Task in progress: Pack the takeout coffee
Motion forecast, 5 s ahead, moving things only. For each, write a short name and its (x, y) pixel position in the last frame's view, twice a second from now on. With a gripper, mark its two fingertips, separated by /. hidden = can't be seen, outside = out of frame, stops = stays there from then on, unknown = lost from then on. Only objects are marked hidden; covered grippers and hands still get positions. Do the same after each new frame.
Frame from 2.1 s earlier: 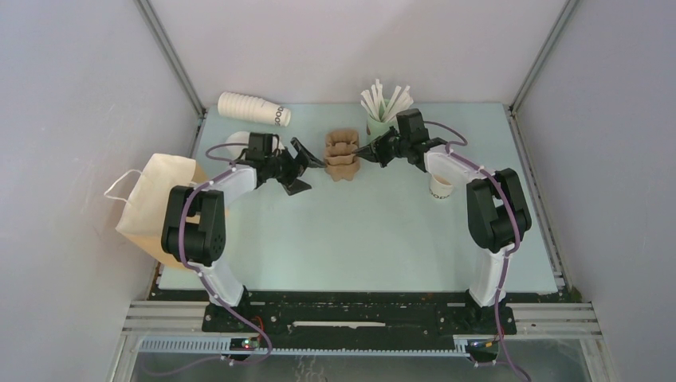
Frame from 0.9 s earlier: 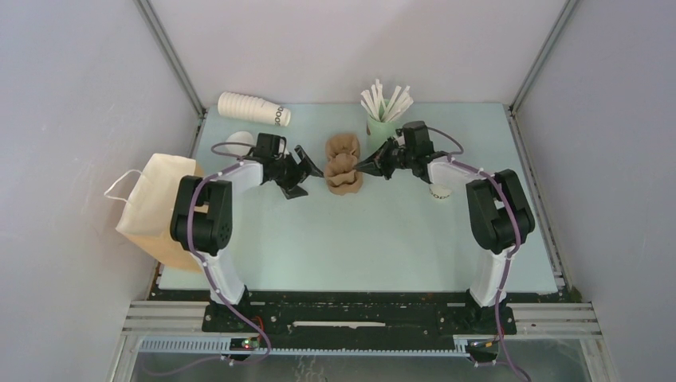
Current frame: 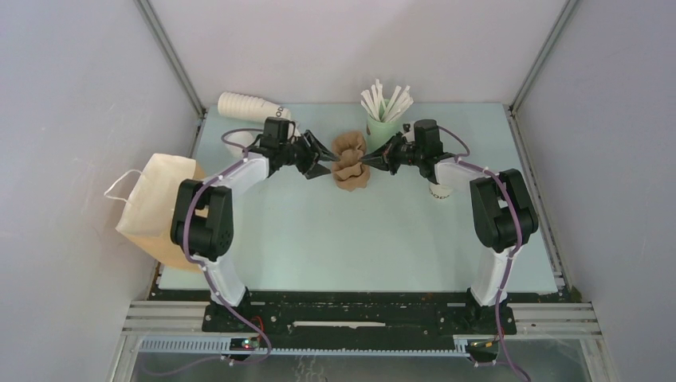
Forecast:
brown pulp cup carrier: (350, 160) (351, 160) (349, 159) (346, 159) (336, 164) (332, 171) (335, 176) (337, 180) stops
brown pulp carrier stack: (350, 163) (351, 163) (349, 161) (346, 161) (336, 166) (332, 173) (335, 178) (337, 183) stops
robot's left gripper: (331, 171)/(339, 159) (334, 170)/(341, 161) (338, 161)/(338, 161) (337, 166)/(337, 166) (321, 171)/(321, 171) (326, 184)/(326, 184) (328, 180)/(328, 180) (328, 183)/(328, 183) (331, 182)/(331, 182) (331, 184)/(331, 184) (324, 181)/(336, 178)
robot's right gripper: (360, 160)/(360, 160) (360, 160)/(360, 160) (361, 165)/(363, 169) (361, 161)/(369, 170) (357, 159)/(366, 168) (341, 149)/(354, 154) (331, 162)/(342, 164) (332, 165)/(337, 165) (332, 165)/(334, 165) (332, 169)/(339, 170) (335, 165)/(335, 165)

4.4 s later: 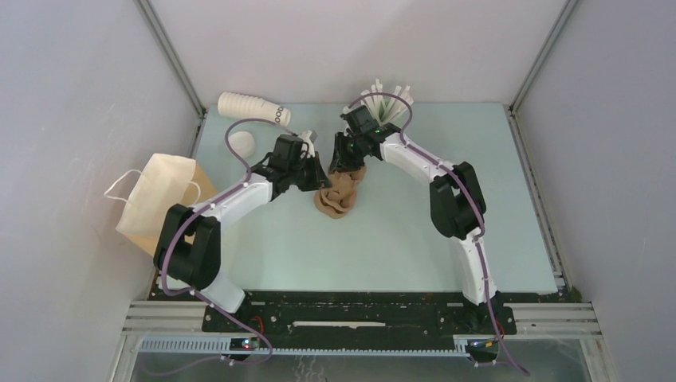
brown pulp cup carrier: (341, 186) (338, 184) (336, 183) (338, 182) (340, 181) (338, 181) (340, 180) (344, 181) (348, 181) (348, 182) (356, 179)
robot's left gripper: (330, 185)/(330, 185) (329, 182)/(333, 181) (307, 175)/(323, 167) (311, 179)/(328, 169) (313, 182)/(330, 171) (307, 193)/(324, 182) (302, 182)/(321, 171) (320, 194)/(336, 185) (327, 188)/(335, 182) stops
robot's right gripper: (332, 169)/(340, 170) (335, 166)/(335, 166) (333, 167)/(333, 167) (333, 167)/(333, 167) (336, 167)/(336, 167) (334, 169)/(334, 169) (343, 164)/(343, 164) (339, 170)/(339, 170) (340, 168)/(340, 168) (342, 166)/(342, 166) (346, 164)/(348, 164)

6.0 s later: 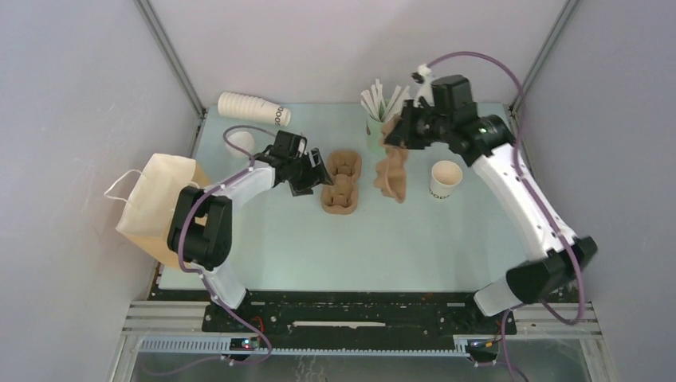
brown pulp cup carrier: (393, 160) (413, 176) (426, 190) (421, 196) (405, 200) (386, 196) (372, 188) (371, 194) (374, 191) (372, 186) (362, 177)
brown pulp carrier stack: (341, 181) (332, 157) (322, 128) (319, 123) stops
robot's left gripper: (314, 192)/(333, 184) (318, 193)/(324, 192) (307, 147)/(312, 146) (298, 139)/(320, 134) (338, 162)/(358, 159) (359, 200)/(378, 206) (353, 192)/(353, 192) (346, 197)/(346, 197) (352, 198)/(352, 198) (347, 197)/(347, 197) (335, 184)/(335, 184)
robot's right gripper: (385, 141)/(387, 141) (418, 160)/(420, 160) (422, 169)/(424, 169) (416, 172)/(417, 172) (395, 180)/(396, 180) (382, 173)/(383, 174) (362, 167)/(387, 173) (404, 169)/(427, 177) (403, 179)/(413, 183) (399, 176)/(407, 180) (382, 176)/(396, 186)

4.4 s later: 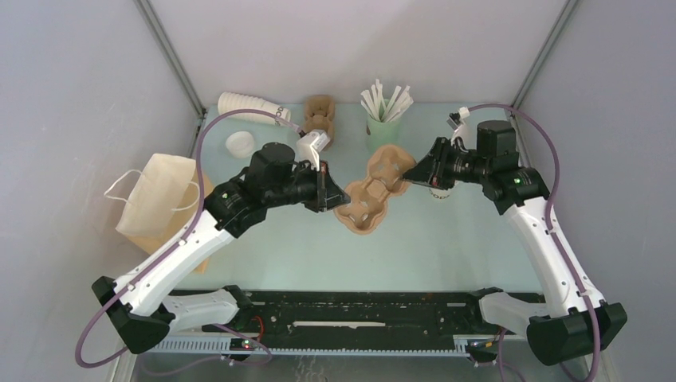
brown pulp cup carrier: (375, 189) (362, 176) (363, 182) (364, 188) (366, 194) (369, 201) (371, 204) (375, 204) (392, 196) (404, 196) (407, 196)
brown paper bag with handles: (169, 212) (169, 212) (169, 212) (169, 212) (169, 212) (169, 212) (169, 212) (182, 212) (264, 208) (311, 205) (321, 204)
robot's left gripper: (349, 198)/(349, 198) (338, 188)/(338, 188) (339, 185)/(339, 185) (344, 194)/(344, 194) (345, 195)/(345, 195) (314, 190)/(339, 195) (172, 194)/(210, 180) (206, 199)/(206, 199) (319, 188)/(319, 188) (350, 177)/(368, 177) (262, 157)/(299, 160)
robot's right gripper: (402, 177)/(405, 178) (388, 175)/(401, 185) (368, 189)/(385, 175) (362, 191)/(374, 171) (361, 190)/(370, 176) (364, 192)/(371, 181) (371, 205)/(377, 194) (373, 206)/(379, 195) (389, 198)/(396, 187) (403, 197)/(411, 187) (405, 197)/(413, 187)

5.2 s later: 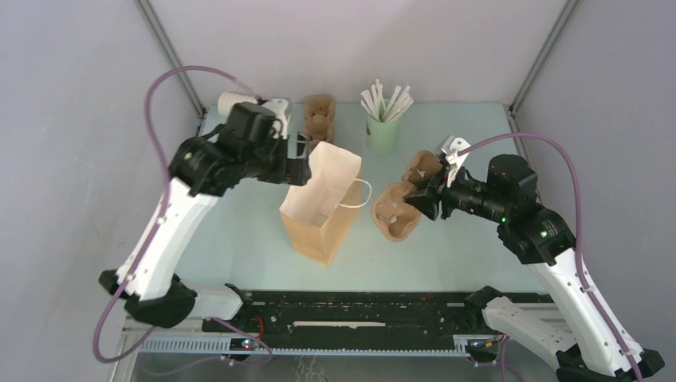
brown pulp cup carrier: (408, 196) (395, 203) (379, 213) (375, 214) (367, 208) (368, 207) (371, 204) (374, 205) (380, 212) (385, 219) (378, 223)
brown paper bag with handles: (321, 204) (330, 205) (341, 208) (343, 213) (339, 206) (341, 198) (344, 201) (344, 212) (358, 218) (372, 223) (372, 225)
robot's left gripper: (274, 168)/(309, 173) (311, 162)/(311, 162) (347, 181)/(347, 181) (354, 188)/(354, 188) (357, 188)/(357, 188) (359, 189)/(359, 189) (362, 191)/(362, 191) (375, 186)/(375, 186) (382, 187)/(382, 187) (385, 170)/(385, 170) (362, 179)/(362, 179)
robot's right gripper: (406, 196)/(414, 185) (400, 193)/(405, 180) (378, 209)/(376, 198) (376, 217)/(374, 207) (364, 210)/(367, 199) (365, 207)/(370, 195) (373, 200)/(378, 187) (365, 210)/(369, 198) (377, 233)/(379, 219) (384, 215)/(389, 202) (373, 220)/(377, 208)

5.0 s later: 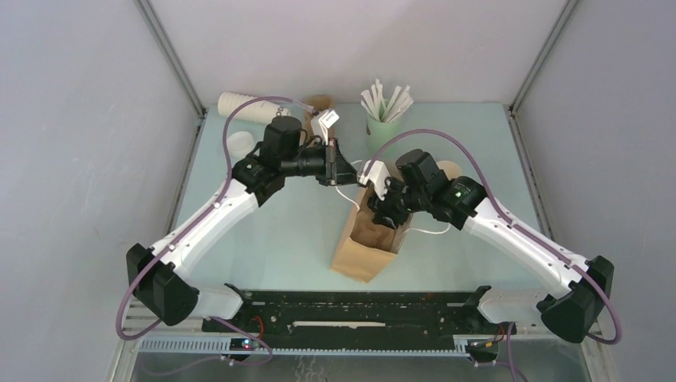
brown pulp cup carrier: (378, 223) (372, 221) (371, 218) (371, 217) (371, 217) (366, 216) (350, 196) (345, 188) (345, 198) (345, 209) (334, 210)
brown paper bag with handles: (373, 225) (368, 223) (368, 222) (369, 222) (369, 222) (366, 221) (352, 196) (348, 185) (348, 194) (348, 203) (338, 202)
robot's left gripper: (364, 179)/(364, 179) (358, 179)/(358, 179) (354, 183)/(354, 183) (353, 183)/(353, 183) (353, 184)/(353, 184) (349, 182)/(349, 182) (337, 157)/(337, 157) (326, 135)/(326, 135) (326, 190)/(326, 190) (319, 141)/(319, 141) (318, 185)/(318, 185)
robot's right gripper: (373, 220)/(378, 208) (365, 224)/(369, 212) (365, 225)/(368, 213) (361, 217)/(374, 187) (393, 182)/(426, 174) (404, 202)/(414, 204) (400, 170)/(400, 170) (398, 141)/(398, 141) (391, 181)/(391, 181) (399, 140)/(399, 140) (390, 178)/(390, 178)

